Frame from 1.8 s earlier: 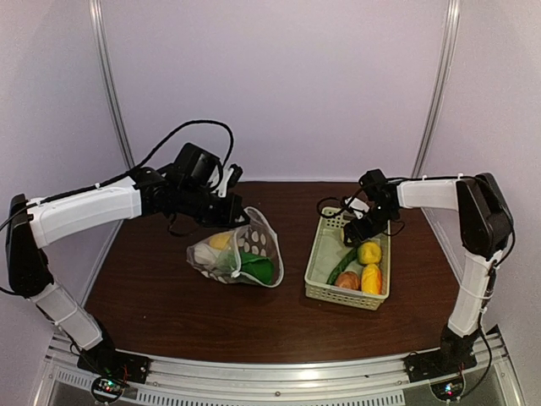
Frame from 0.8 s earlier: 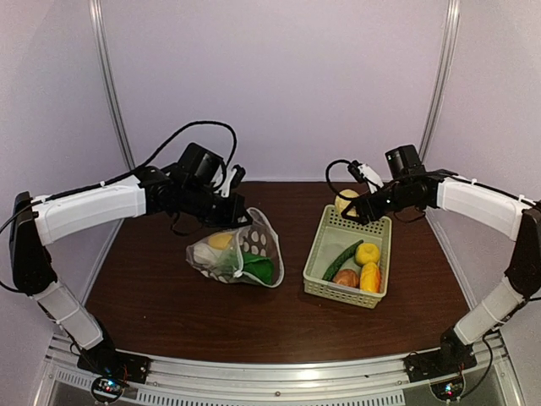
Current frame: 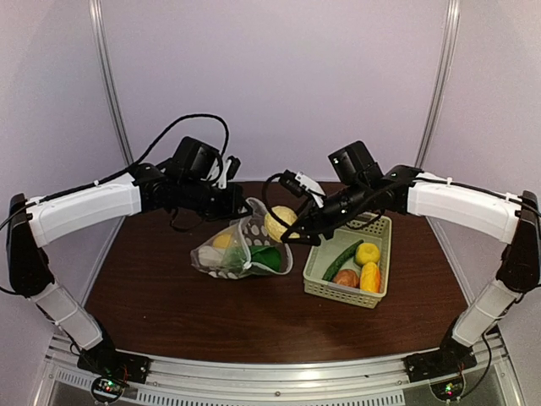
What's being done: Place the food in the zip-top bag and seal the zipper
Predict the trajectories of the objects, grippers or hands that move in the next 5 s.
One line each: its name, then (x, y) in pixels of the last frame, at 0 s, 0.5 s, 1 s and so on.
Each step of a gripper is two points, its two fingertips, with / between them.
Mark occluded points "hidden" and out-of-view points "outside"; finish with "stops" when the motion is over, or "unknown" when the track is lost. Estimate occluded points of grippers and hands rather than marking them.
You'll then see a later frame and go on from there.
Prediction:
clear zip-top bag: (246, 244) (258, 239) (254, 242) (250, 246) (246, 250) (245, 251) (244, 252) (243, 252) (243, 253) (243, 254) (248, 251)
pale yellow round vegetable: (281, 223) (268, 212) (259, 226) (251, 237) (247, 242) (245, 243) (245, 244) (245, 244) (244, 246) (244, 247) (248, 244)
yellow apple: (367, 255) (367, 255) (367, 255) (367, 255) (367, 255) (367, 255) (367, 255) (367, 254) (361, 237) (344, 219) (294, 220)
yellow lemon: (225, 242) (241, 247) (233, 250) (226, 252) stops
white and green bok choy: (228, 257) (242, 261) (238, 262) (232, 265) (228, 267) stops
dark green avocado: (265, 258) (282, 245) (279, 246) (274, 254) (269, 261) (267, 263) (266, 265) (266, 265) (265, 267) (266, 269) (272, 264)
robot's left gripper: (251, 212)/(251, 212) (254, 201)/(254, 201) (255, 206)/(255, 206) (253, 209)/(253, 209) (250, 214)/(250, 214) (250, 215)/(250, 215) (250, 216)/(250, 216) (251, 217)/(251, 217) (251, 218)/(251, 218) (255, 221)/(255, 221) (261, 215)/(261, 215)
robot's right gripper: (283, 238)/(290, 223) (264, 225)/(276, 212) (259, 228)/(274, 212) (289, 208)/(302, 190) (355, 228)/(369, 211) (362, 254)/(376, 236) (362, 262)/(375, 243) (362, 261)/(374, 245) (363, 250)/(374, 236) (343, 218)/(353, 206) (292, 225)/(297, 212)

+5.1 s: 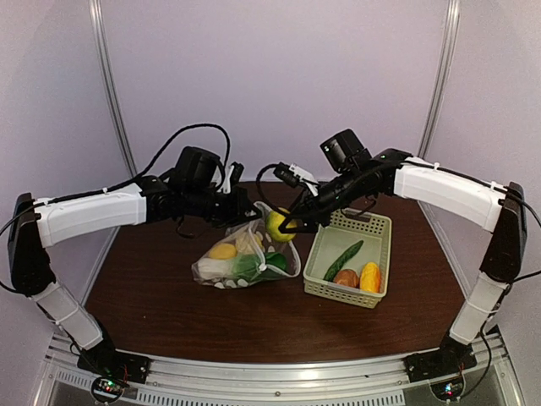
clear zip-top bag: (249, 250) (250, 247) (252, 244) (251, 246) (252, 248) (249, 248) (252, 234) (255, 220) (251, 227) (243, 241) (243, 244)
pale yellow round vegetable: (249, 244) (250, 241) (249, 239) (248, 240) (248, 243) (246, 242) (250, 229) (251, 215) (248, 222) (246, 236) (244, 237)
yellow apple: (281, 225) (268, 229) (264, 218) (257, 228) (255, 236) (252, 235) (249, 230) (246, 222) (240, 227) (236, 238) (243, 242)
yellow lemon: (223, 252) (225, 251) (227, 250) (225, 254) (226, 256) (224, 256) (232, 248) (237, 240) (231, 244) (223, 251) (222, 251)
white and green bok choy: (229, 267) (232, 266) (235, 264) (234, 266) (234, 270) (232, 270) (241, 262) (247, 253) (239, 257) (229, 266) (227, 266)
dark green avocado: (273, 264) (276, 258) (277, 247) (276, 250) (277, 257) (275, 256) (268, 237) (266, 219) (267, 234) (261, 258) (262, 262)
robot's left gripper: (261, 215)/(261, 215) (258, 210)/(258, 210) (256, 208)/(256, 208) (252, 208)/(252, 208) (250, 208)/(250, 208) (250, 207)/(250, 207) (238, 199)/(238, 199) (236, 183)/(236, 183) (237, 189)/(237, 189) (241, 205)/(241, 205) (245, 208)/(245, 208)
robot's right gripper: (281, 230)/(286, 217) (266, 233)/(275, 220) (258, 222)/(271, 212) (248, 231)/(266, 218) (290, 221)/(303, 210) (297, 246)/(300, 244) (282, 203)/(282, 203) (277, 182)/(278, 182) (277, 189)/(284, 185) (344, 206)/(354, 196) (351, 243)/(360, 233)

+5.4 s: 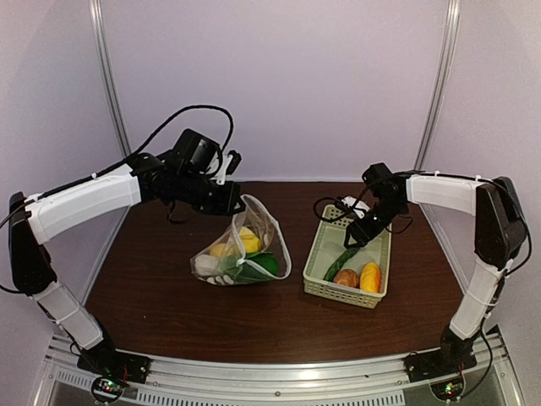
clear zip-top bag: (243, 247) (243, 247) (243, 248) (243, 248) (244, 248) (246, 246) (255, 242) (262, 238) (267, 237) (270, 234) (262, 234)
pale yellow round vegetable: (243, 239) (243, 239) (243, 239) (243, 239) (242, 239) (243, 238) (255, 237) (266, 234) (269, 233) (269, 232) (263, 229)
yellow apple: (249, 245) (249, 245) (249, 245) (249, 245) (248, 245) (249, 244) (261, 243) (270, 240) (275, 239) (276, 235) (268, 234)
green cucumber: (342, 261) (342, 261) (342, 260) (340, 255) (339, 244) (341, 208) (331, 167) (290, 182) (276, 177) (275, 192) (262, 225)
yellow lemon: (221, 251) (221, 251) (221, 251) (221, 251) (221, 251) (222, 250) (234, 250) (245, 249) (253, 249) (251, 250) (246, 247)
white and green bok choy: (227, 266) (227, 266) (227, 266) (227, 266) (227, 266) (228, 266) (238, 266) (247, 264) (252, 264) (256, 262) (247, 260)
dark green avocado: (263, 266) (263, 266) (263, 266) (263, 266) (263, 266) (266, 264) (276, 261) (283, 256) (288, 252) (296, 244) (286, 247)
robot's left gripper: (244, 208)/(244, 208) (243, 209)/(243, 209) (243, 209)/(243, 209) (243, 210)/(243, 210) (243, 210)/(243, 210) (250, 207)/(250, 207) (257, 202)/(257, 202) (259, 197)/(259, 197) (260, 196)/(260, 196) (262, 191)/(262, 191) (249, 188)/(249, 188)
robot's right gripper: (346, 246)/(357, 238) (343, 244)/(359, 240) (344, 249)/(360, 250) (337, 247)/(348, 250) (342, 229)/(348, 232) (343, 188)/(348, 191) (332, 143)/(336, 143) (281, 161)/(285, 157) (268, 158)/(273, 153) (268, 167)/(273, 163) (276, 191)/(292, 176)

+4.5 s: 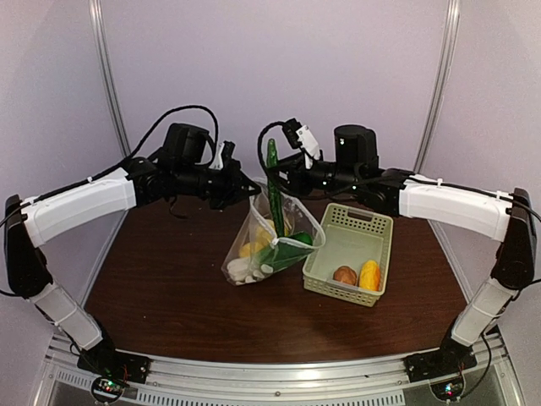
clear zip-top bag: (270, 234) (261, 234) (261, 239) (253, 243) (259, 234) (245, 208) (258, 218) (253, 233) (248, 236) (246, 240) (245, 242)
pale yellow round vegetable: (269, 232) (262, 228) (261, 235) (249, 236) (257, 240) (227, 208) (253, 227) (250, 230) (247, 231) stops
yellow apple: (276, 234) (268, 234) (266, 239) (257, 240) (263, 240) (237, 215) (260, 229) (261, 237) (257, 239) (255, 242) (255, 244)
green cucumber: (275, 193) (262, 227) (261, 240) (249, 245) (259, 237) (235, 215) (257, 225) (251, 233) (245, 239) (241, 245) (240, 247)
yellow lemon: (250, 250) (246, 247) (247, 251) (238, 243) (251, 249) (221, 222) hidden (232, 242) (229, 243) stops
white and green bok choy: (256, 261) (246, 260) (246, 264) (238, 263) (253, 264) (233, 238) (252, 243) (239, 257) (234, 260) stops
dark green avocado: (297, 244) (285, 248) (286, 250) (279, 254) (272, 233) (260, 212) (268, 221) (273, 246) (269, 254) (265, 258) (264, 261)
robot's left gripper: (260, 190)/(260, 190) (249, 190)/(249, 190) (248, 197)/(248, 197) (248, 199)/(248, 199) (247, 206)/(247, 206) (223, 173)/(223, 173) (243, 212)/(243, 212) (243, 197)/(243, 197) (243, 199)/(243, 199) (244, 202)/(244, 202) (246, 205)/(246, 205)
robot's right gripper: (268, 171)/(275, 166) (279, 189)/(295, 174) (297, 223)/(308, 207) (299, 256)/(306, 248) (289, 219)/(289, 219) (283, 192)/(283, 192) (278, 211)/(279, 211) (287, 209)/(295, 205) (351, 179)/(369, 165) (369, 245)/(378, 228) (355, 269)/(362, 248)

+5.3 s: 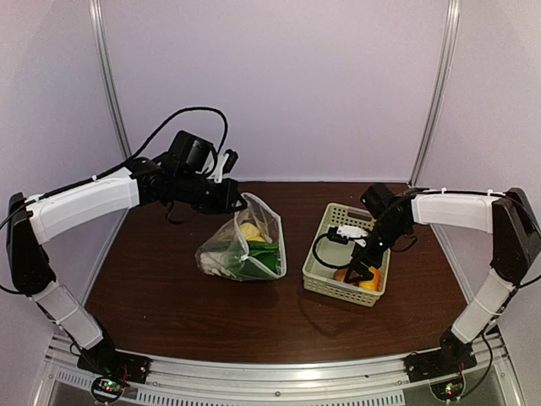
brown potato: (345, 277) (343, 275) (340, 272) (329, 247) (302, 221) (276, 210) (262, 219) (247, 231) (248, 231) (247, 229) (244, 224)
dark green avocado: (264, 261) (264, 261) (265, 263) (265, 263) (265, 262) (265, 262) (264, 262) (264, 263) (264, 263) (261, 260) (262, 248)
robot's right gripper: (347, 281)/(354, 257) (341, 288)/(347, 267) (340, 280)/(346, 263) (336, 242)/(341, 223) (299, 225)/(306, 201) (274, 222)/(283, 196) (261, 236)/(274, 201) (278, 221)/(297, 189) (280, 260)/(293, 242) (281, 257)/(286, 252) (276, 224)/(276, 224)

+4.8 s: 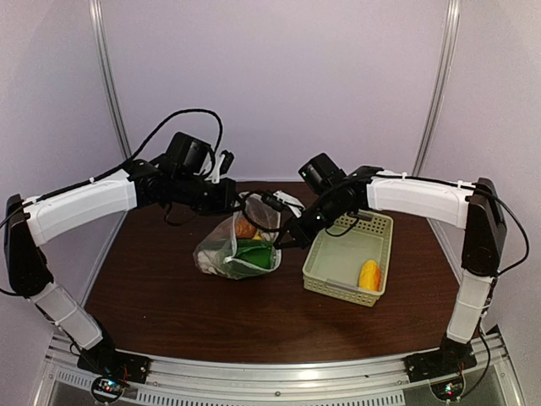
clear zip-top bag: (242, 241) (251, 227) (255, 236) (253, 242) (250, 244) stops
yellow apple: (252, 242) (251, 224) (258, 237) (256, 244) stops
green cucumber: (238, 245) (248, 234) (254, 241) (251, 246) stops
brown potato: (245, 228) (243, 217) (248, 228) (245, 233) stops
orange-yellow mango: (369, 277) (369, 277) (369, 277) (369, 277) (369, 277) (369, 277) (371, 278) (362, 281) (355, 283) stops
white and green bok choy: (229, 262) (239, 255) (241, 263) (236, 268) stops
dark green avocado: (257, 257) (273, 228) (277, 244) (275, 254) (272, 257) stops
robot's left gripper: (244, 206)/(244, 206) (236, 192)/(236, 192) (243, 203)/(243, 203) (240, 202)/(240, 202) (241, 204)/(241, 204) (240, 204)/(240, 204) (240, 204)/(240, 204) (240, 204)/(240, 204) (239, 208)/(239, 208) stops
robot's right gripper: (277, 246)/(277, 246) (289, 205)/(289, 205) (284, 211)/(291, 206) (339, 223)/(350, 210) (363, 264)/(374, 250) (361, 273)/(375, 260) (361, 275)/(376, 262) (350, 280)/(362, 267) (352, 277)/(364, 262) (349, 286)/(359, 274) (349, 287)/(359, 275)

